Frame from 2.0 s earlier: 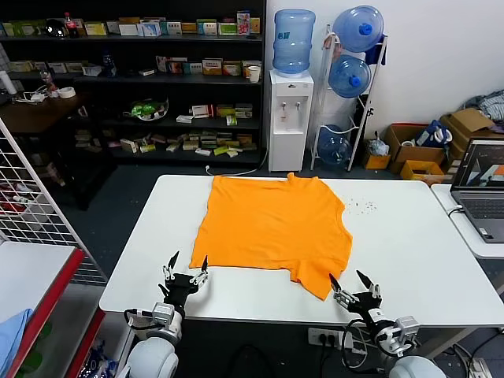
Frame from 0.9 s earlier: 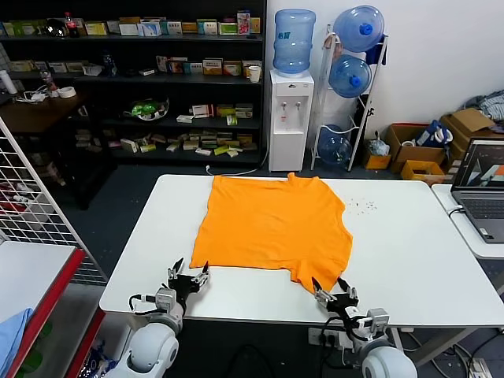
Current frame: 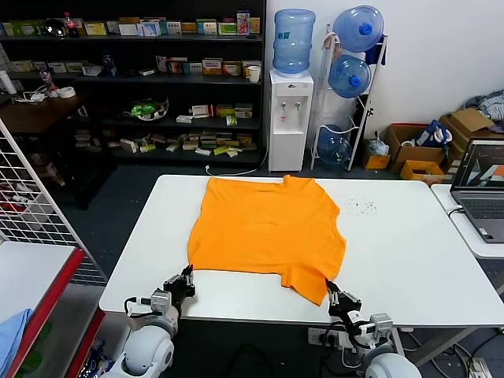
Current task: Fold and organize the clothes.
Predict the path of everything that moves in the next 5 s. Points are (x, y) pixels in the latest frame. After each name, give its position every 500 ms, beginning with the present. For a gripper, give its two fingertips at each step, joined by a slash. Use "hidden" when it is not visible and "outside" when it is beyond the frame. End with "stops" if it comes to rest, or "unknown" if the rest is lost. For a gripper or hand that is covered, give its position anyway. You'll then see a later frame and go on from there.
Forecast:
robot's left gripper: (190, 264)/(192, 265) (184, 265)/(186, 265) (190, 260)/(192, 260) (191, 244)/(193, 245) (193, 235)/(195, 236) (194, 230)/(196, 231) (184, 239)/(202, 243) (180, 242)/(206, 246) (185, 244)/(200, 247) (188, 253)/(190, 253) (188, 267)/(189, 267)
robot's right gripper: (329, 281)/(327, 281) (339, 289)/(337, 289) (337, 277)/(335, 278) (337, 251)/(334, 251) (332, 232)/(330, 233) (332, 227)/(326, 227) (347, 239)/(327, 242) (358, 253)/(332, 257) (351, 259)/(341, 260) (353, 262)/(351, 263) (361, 271)/(359, 271)

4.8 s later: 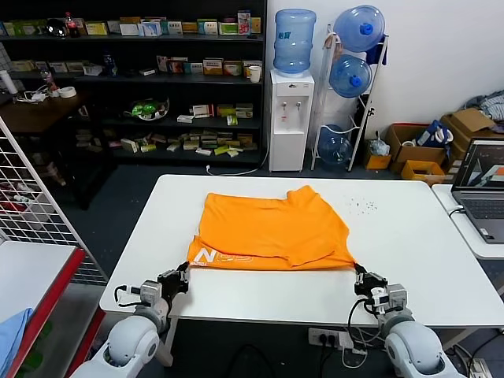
orange T-shirt: (270, 233) (272, 245) (274, 258) (274, 258) (274, 258) (274, 258) (274, 258) (274, 258) (271, 256) (269, 257) (267, 263)
robot's left gripper: (187, 260)/(189, 261) (188, 278)/(190, 278) (185, 290)/(191, 292) (179, 275)/(201, 282) (181, 237)/(208, 243) (185, 210)/(210, 215) (191, 206)/(214, 209) (197, 214)/(215, 216) (204, 218)/(208, 219) (196, 214)/(197, 215) (187, 233)/(189, 233)
robot's right gripper: (358, 265)/(356, 266) (365, 284)/(362, 284) (371, 295)/(363, 297) (381, 271)/(354, 275) (379, 233)/(351, 235) (361, 214)/(337, 214) (340, 214)/(318, 215) (327, 214)/(315, 214) (323, 215)/(321, 215) (327, 211)/(326, 211) (345, 239)/(343, 239)

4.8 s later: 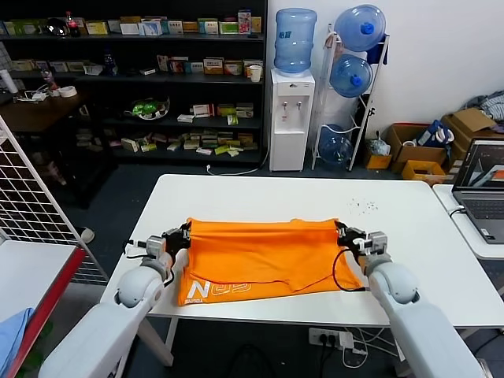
orange T-shirt: (267, 259) (266, 268) (265, 277) (265, 277) (261, 276) (232, 269) (201, 262) (215, 263) (222, 264) (230, 265) (230, 265)
robot's left gripper: (190, 220)/(192, 220) (188, 262)/(190, 263) (182, 267)/(196, 270) (171, 276)/(197, 278) (186, 280)/(194, 280) (161, 261)/(163, 261) (129, 241)/(131, 242) (192, 250)/(194, 250) (238, 247)/(240, 247) (251, 245)/(264, 244) (223, 244)/(249, 241)
robot's right gripper: (339, 223)/(337, 224) (347, 263)/(344, 263) (353, 264)/(336, 268) (359, 264)/(331, 271) (358, 262)/(330, 268) (360, 251)/(330, 256) (359, 249)/(330, 253) (360, 248)/(331, 252) (362, 249)/(332, 253) (359, 250)/(330, 254) (353, 251)/(324, 256)

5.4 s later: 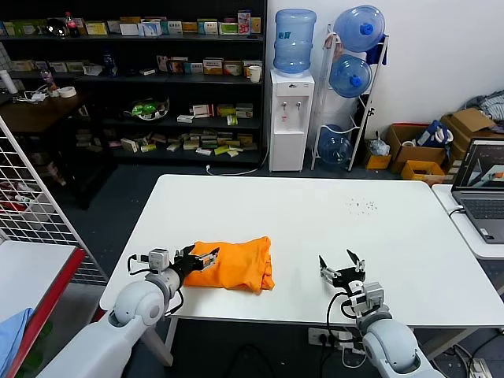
orange T-shirt: (230, 265) (230, 265) (233, 265) (203, 261) (173, 257) (144, 251) (119, 242) (123, 241) (158, 245) (198, 246) (234, 246)
robot's left gripper: (196, 246)/(222, 249) (187, 256)/(210, 259) (200, 261)/(212, 262) (206, 257)/(208, 257) (176, 253)/(178, 253) (103, 232)/(105, 233) (81, 216)/(84, 217) (128, 227)/(131, 228) (177, 240)/(180, 240) (236, 239)/(239, 239) (277, 230)/(283, 228)
robot's right gripper: (350, 251)/(321, 257) (351, 251)/(324, 257) (350, 249)/(322, 255) (348, 248)/(320, 253) (343, 244)/(315, 250) (336, 239)/(308, 246) (330, 241)/(302, 248) (333, 244)/(305, 252) (336, 245)/(308, 253) (348, 245)/(320, 254) (362, 242)/(333, 249)

